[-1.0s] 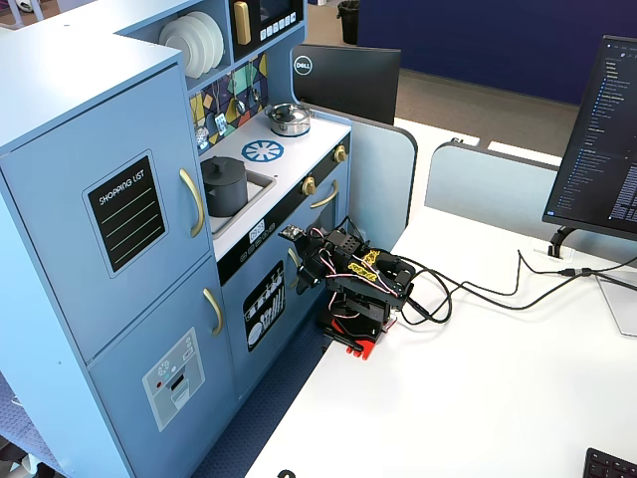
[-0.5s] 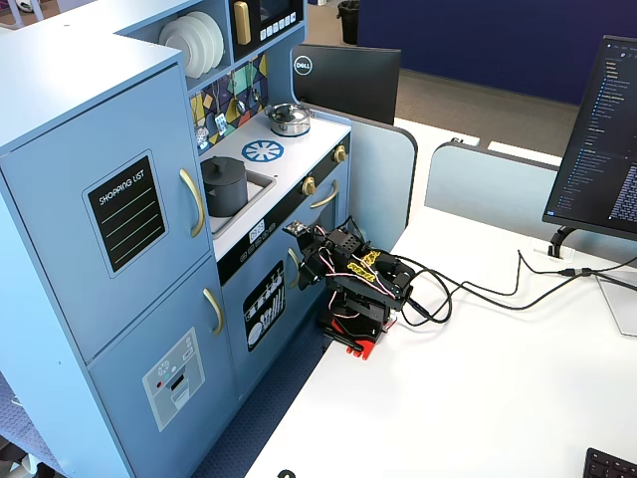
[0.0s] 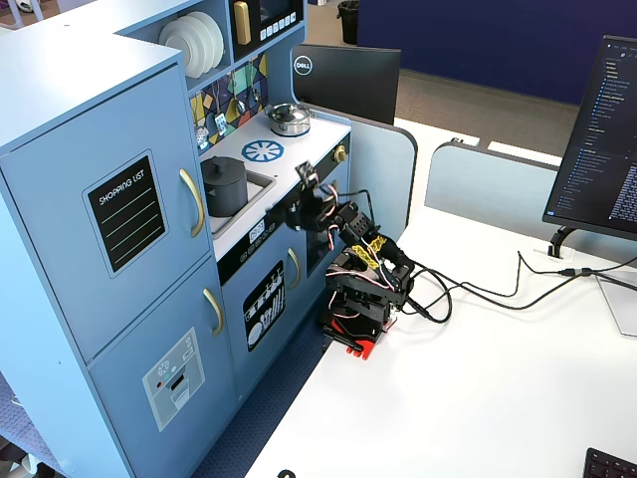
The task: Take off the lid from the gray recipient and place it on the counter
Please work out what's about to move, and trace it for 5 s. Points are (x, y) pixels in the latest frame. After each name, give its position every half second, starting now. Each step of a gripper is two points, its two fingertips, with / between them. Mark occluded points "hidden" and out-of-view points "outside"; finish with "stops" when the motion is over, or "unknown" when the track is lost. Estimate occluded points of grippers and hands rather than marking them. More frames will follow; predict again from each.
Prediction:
gray pot lid: (221, 170) (221, 170) (221, 170) (221, 170) (226, 167) (248, 160) (271, 153) (282, 153) (277, 160) stops
black robot gripper: (264, 220)/(267, 212) (236, 177)/(250, 168) (220, 173)/(233, 163) (207, 170)/(213, 160) (211, 168)/(216, 160) (236, 161)/(240, 154) (261, 154)/(264, 148) (273, 153)/(278, 148) (268, 160)/(277, 155) (266, 144)/(290, 138) (289, 240)/(295, 230)

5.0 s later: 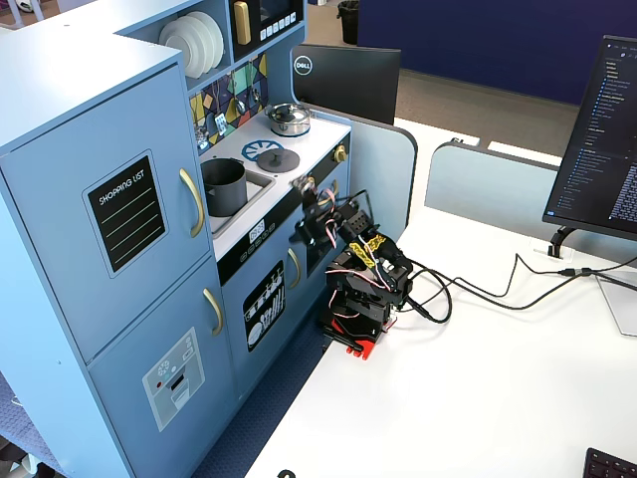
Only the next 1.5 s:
black robot gripper: (289, 240)/(295, 230) (292, 261)/(295, 253) (296, 283)/(295, 277) (298, 296)/(296, 291)

